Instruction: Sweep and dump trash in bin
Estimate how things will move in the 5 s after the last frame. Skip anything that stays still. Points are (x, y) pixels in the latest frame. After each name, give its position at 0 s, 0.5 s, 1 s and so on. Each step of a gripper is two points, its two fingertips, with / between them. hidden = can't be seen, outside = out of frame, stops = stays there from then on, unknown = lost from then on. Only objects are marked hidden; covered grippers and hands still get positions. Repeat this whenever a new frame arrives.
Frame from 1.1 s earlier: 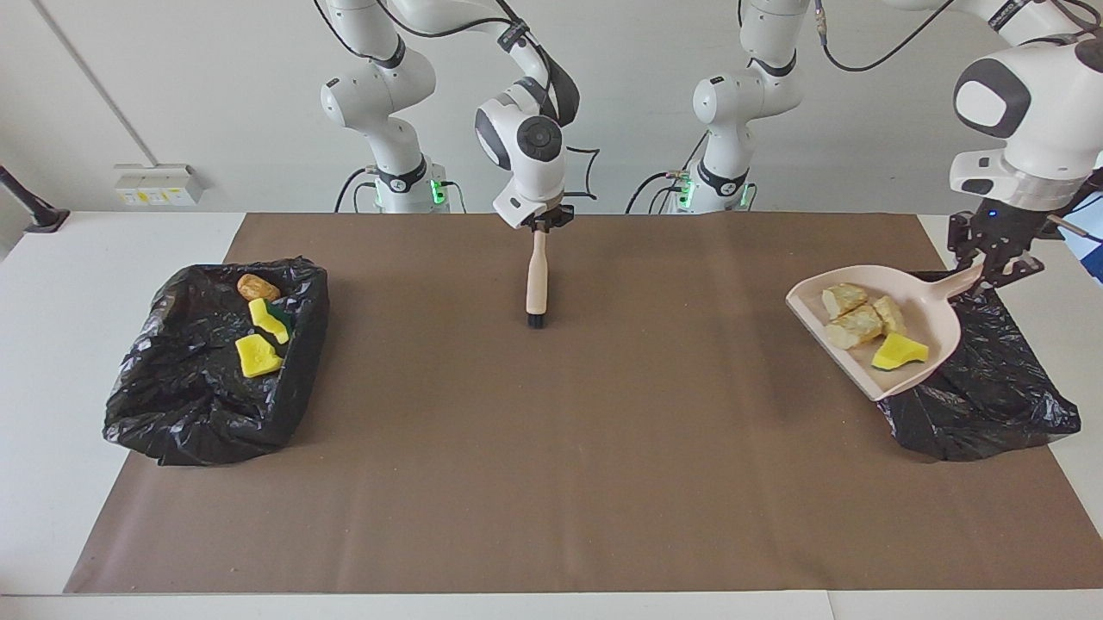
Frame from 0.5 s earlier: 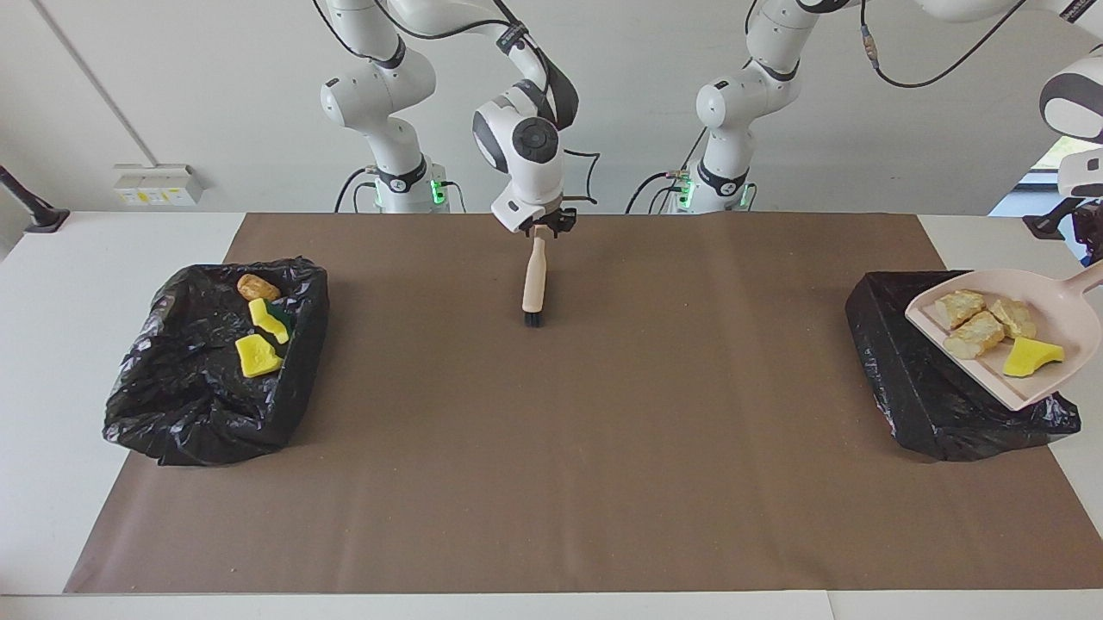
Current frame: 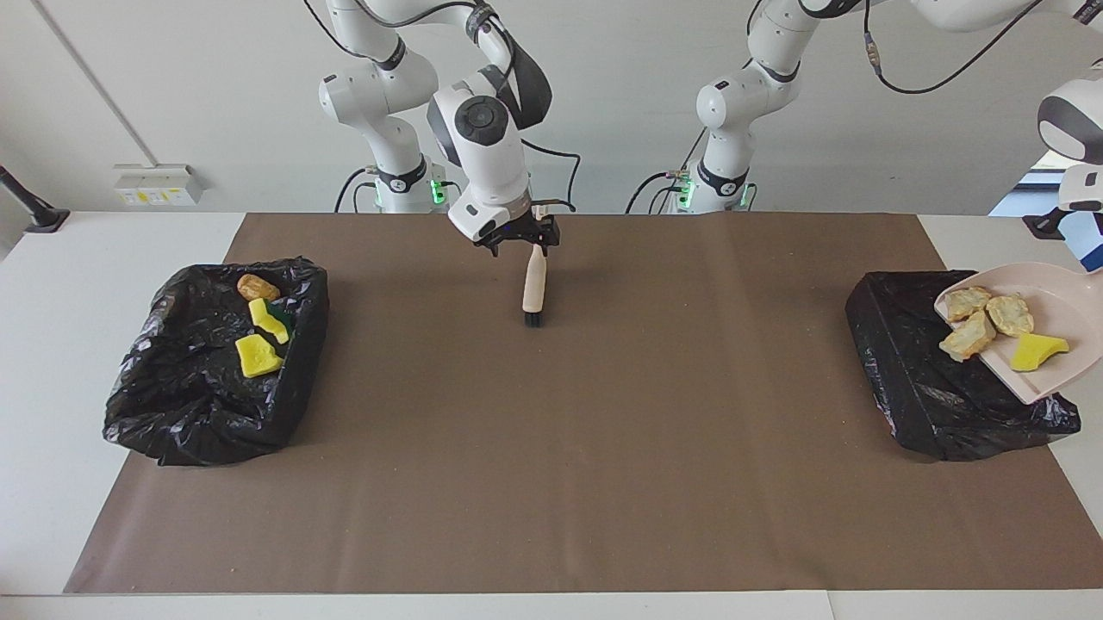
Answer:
pink dustpan: (1034, 327) (1053, 310) (1057, 296) (972, 309) (872, 339) (772, 370) (679, 394) (602, 418) (543, 431) stops
yellow sponge piece: (1037, 351) (982, 358) (991, 356) stops
pale bread piece: (967, 303) (919, 303) (922, 303) hidden (922, 303) stops
bread piece with brown crust: (967, 336) (922, 356) stops
pale bread piece: (1008, 313) (955, 326) (953, 327) hidden (953, 327) stops
robot's left gripper: outside outside outside (1077, 228)/(1095, 241) (934, 259)/(953, 270) (803, 283)/(823, 290) (677, 314)/(695, 317) (585, 347)/(603, 348) (536, 361)/(552, 361) (526, 356)/(544, 357) (534, 353)/(584, 353)
robot's right gripper: (499, 253)/(544, 253) (459, 255)/(509, 257) (408, 231)/(461, 236) (341, 212)/(395, 219) (248, 193)/(305, 195) (254, 182)/(313, 181) (248, 182)/(307, 182) (227, 185)/(289, 186) (228, 192)/(291, 193) stops

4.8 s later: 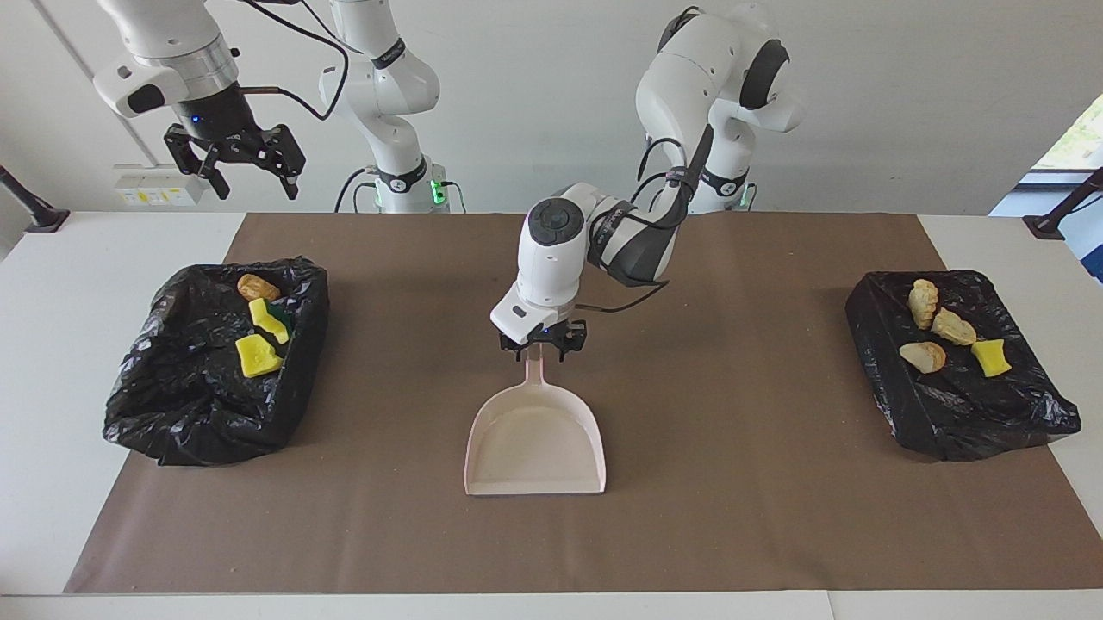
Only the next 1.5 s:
robot's left gripper: (521, 357)/(557, 358) (597, 335)/(651, 336) (742, 298)/(803, 302) (854, 251)/(923, 254)

